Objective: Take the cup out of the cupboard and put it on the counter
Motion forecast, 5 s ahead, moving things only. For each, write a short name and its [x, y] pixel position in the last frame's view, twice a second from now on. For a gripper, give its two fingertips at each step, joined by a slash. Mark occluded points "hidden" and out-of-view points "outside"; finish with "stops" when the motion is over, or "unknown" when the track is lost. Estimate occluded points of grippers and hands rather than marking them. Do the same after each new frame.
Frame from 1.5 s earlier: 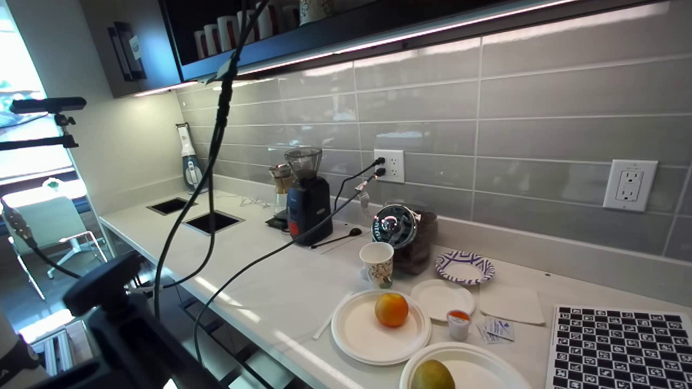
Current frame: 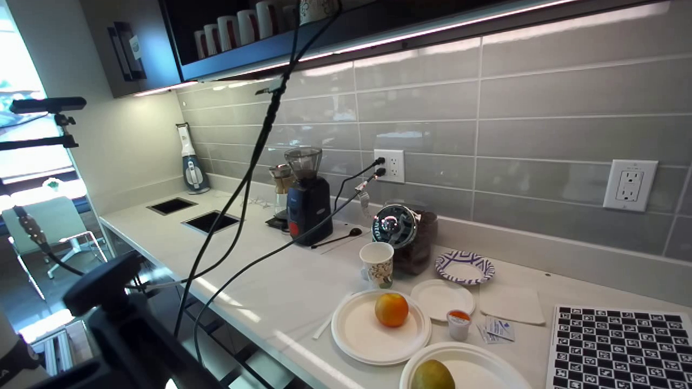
patterned paper cup: [316, 4] [316, 4] [317, 3] [316, 1] [288, 0] [265, 22] [242, 43] [242, 47] [251, 105] [268, 147] [276, 174]
gripper: outside outside outside outside outside outside [259, 14]/[240, 23] [259, 17]/[239, 26] [269, 86]/[249, 93] [282, 124]/[263, 135] [286, 159]/[269, 172]

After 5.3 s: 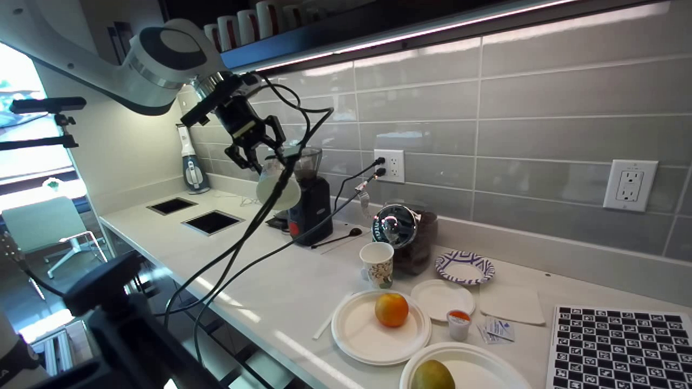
patterned paper cup: [278, 184] [277, 203] [290, 216] [300, 211] [304, 215] [304, 219] [302, 227] [287, 235] [267, 245] [257, 241] [252, 247]
gripper: [286, 164]/[268, 177] [287, 189]/[268, 201] [298, 202]/[280, 215] [303, 206]/[288, 219] [304, 212]/[289, 225] [305, 216]/[289, 228] [305, 218]/[288, 228] [294, 221]/[274, 226] [280, 233]/[259, 233] [273, 230]/[252, 227] [273, 239]/[254, 229]

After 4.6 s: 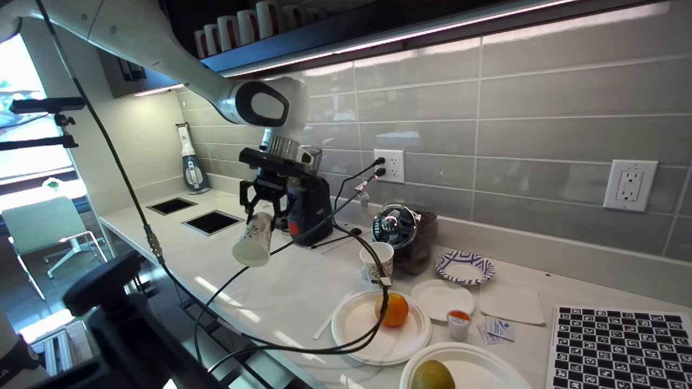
patterned paper cup: [254, 240] [251, 249] [247, 255] [243, 261] [241, 261] [245, 250] [249, 245] [258, 238] [276, 231] [288, 231] [291, 235]
gripper: [272, 230]/[251, 225] [274, 242]/[256, 232] [272, 258]/[259, 247] [268, 259]/[257, 247] [259, 272]/[254, 254] [261, 261]/[262, 241] [262, 261]/[264, 241] [266, 256]/[275, 239] [279, 246]/[293, 234] [289, 251]/[306, 243] [291, 252]/[307, 245]

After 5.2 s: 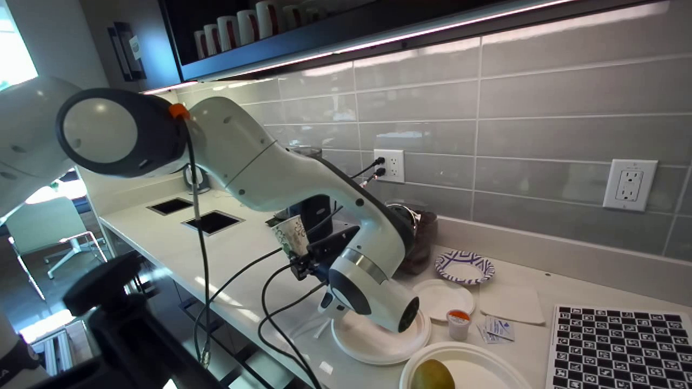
patterned paper cup: [291, 237] [293, 242] [295, 248] [296, 249] [296, 249] [298, 251] [306, 268] [305, 269] [303, 273] stops
gripper: [290, 257]/[306, 250] [287, 269]/[304, 264] [290, 268]/[307, 263] [291, 267]/[308, 263] [292, 265]/[307, 262] [291, 265]/[308, 262] [290, 266]/[316, 261] [293, 269]/[319, 264] [293, 269]/[320, 261] [290, 274]/[316, 262] [279, 274]/[305, 259]

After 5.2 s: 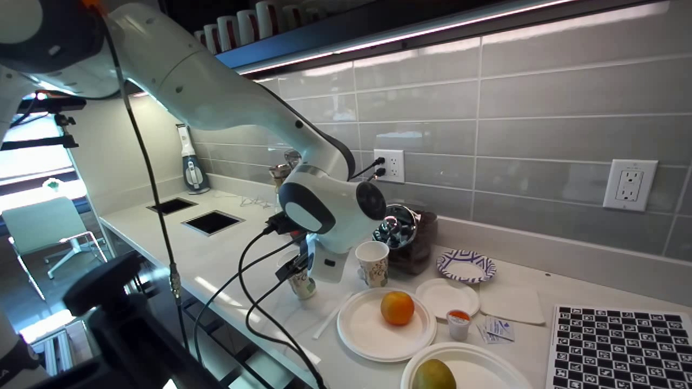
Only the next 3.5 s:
gripper: [281, 279]/[308, 263] [285, 288]/[308, 265] [273, 288]/[291, 261] [269, 285]/[286, 256] [282, 281]/[290, 253] [276, 272]/[273, 246] [278, 251]/[263, 233] [286, 220]/[263, 212]

